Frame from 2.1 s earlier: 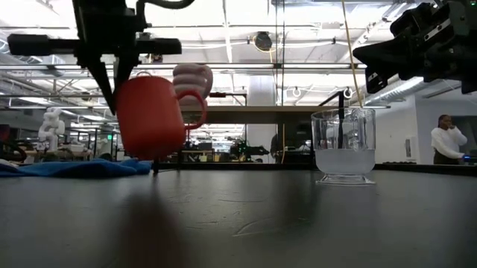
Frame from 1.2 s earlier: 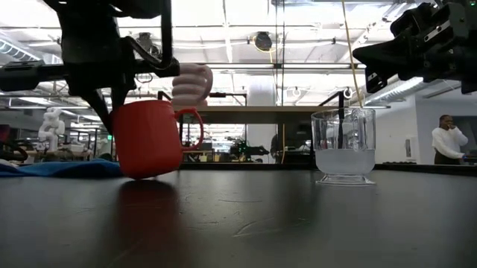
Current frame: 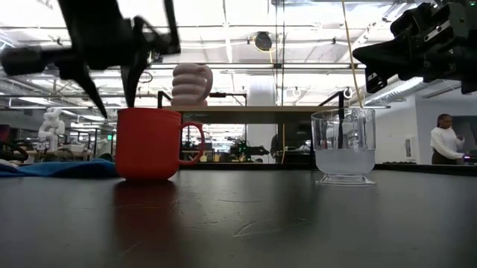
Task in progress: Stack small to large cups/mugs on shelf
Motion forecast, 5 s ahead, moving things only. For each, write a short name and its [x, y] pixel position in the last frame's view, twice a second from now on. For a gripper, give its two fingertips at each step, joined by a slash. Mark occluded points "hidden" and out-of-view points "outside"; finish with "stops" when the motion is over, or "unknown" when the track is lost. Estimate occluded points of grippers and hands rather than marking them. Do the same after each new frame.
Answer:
left gripper: [107, 119]/[130, 109] [132, 25]/[151, 25] [145, 32]/[155, 28] [157, 38]/[158, 32] [153, 56]/[153, 46] [151, 63]/[150, 55] [155, 37]/[158, 47] [155, 64]/[157, 61] [150, 93]/[152, 90] [146, 117]/[149, 116] [144, 126]/[147, 125]

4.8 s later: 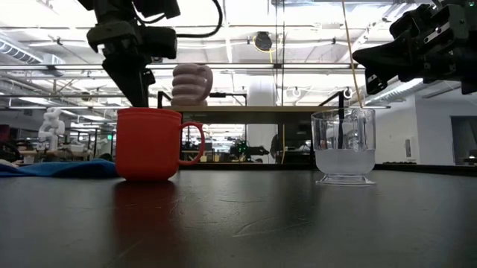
red mug: [151, 144] [152, 143] [138, 141] [120, 138] [118, 124] [108, 141] [137, 140] stops
left gripper: [144, 123]/[148, 121] [144, 132]/[147, 130] [142, 131]/[145, 130] [139, 129]/[143, 129] [140, 111]/[145, 112] [138, 126]/[144, 127] [159, 124]/[164, 123] [160, 107]/[171, 109] [173, 90]/[177, 88] [148, 94]/[150, 90] [144, 100]/[147, 97]

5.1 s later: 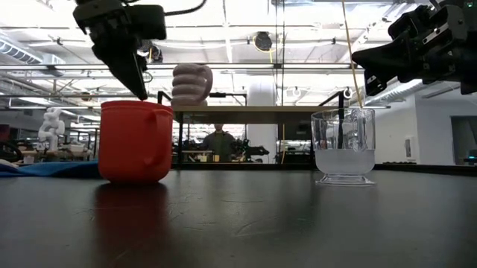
left gripper: [144, 101]/[147, 98] [134, 92]/[139, 88] [130, 92]/[135, 87] [129, 92]/[134, 87] [130, 86]/[135, 81] [130, 88]/[135, 83] [130, 94]/[134, 89] [129, 100]/[134, 96] [127, 109]/[131, 105] [124, 117]/[128, 114] [125, 124]/[129, 121]

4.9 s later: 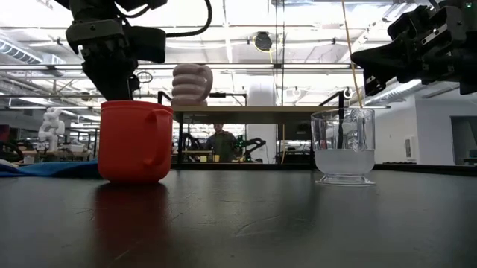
red mug: [136, 141] [126, 136] [153, 124] [187, 94] [184, 62] [179, 47] [171, 40] [162, 39] [162, 35] [175, 42] [203, 35]
left gripper: [125, 124]/[129, 121] [134, 119]/[138, 118] [156, 105]/[160, 104] [179, 77]/[183, 76] [173, 47]/[176, 47] [167, 35]/[170, 35] [158, 33]/[161, 32] [148, 36]/[151, 35] [148, 36]/[151, 36] [162, 42]/[165, 42] [191, 33]/[194, 33]

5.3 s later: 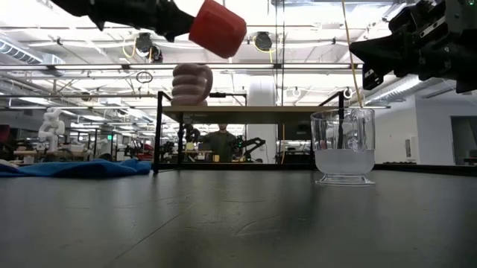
red mug: [218, 29] [230, 10] [236, 20] [243, 34] [245, 33] [242, 57] [235, 65] [234, 70] [237, 80] [234, 87] [230, 88]
left gripper: [206, 27]/[209, 27] [220, 6]/[223, 6] [227, 16]/[230, 16] [235, 28]/[237, 28] [237, 28]/[239, 28] [235, 49]/[237, 48] [229, 55]/[232, 54] [229, 60]/[231, 59] [233, 70]/[235, 69] [231, 77]/[233, 76] [227, 77]/[230, 76]

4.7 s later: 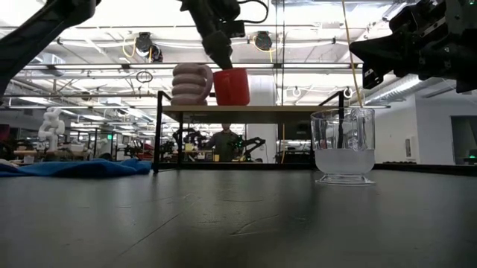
left gripper: [229, 77]/[231, 77] [226, 77]/[229, 76] [229, 77]/[232, 76] [231, 78]/[234, 77] [234, 79]/[237, 78] [235, 79]/[238, 79] [235, 77]/[239, 77] [237, 73]/[239, 74] [234, 62]/[236, 63] [225, 38]/[228, 37] [216, 14]/[219, 12]

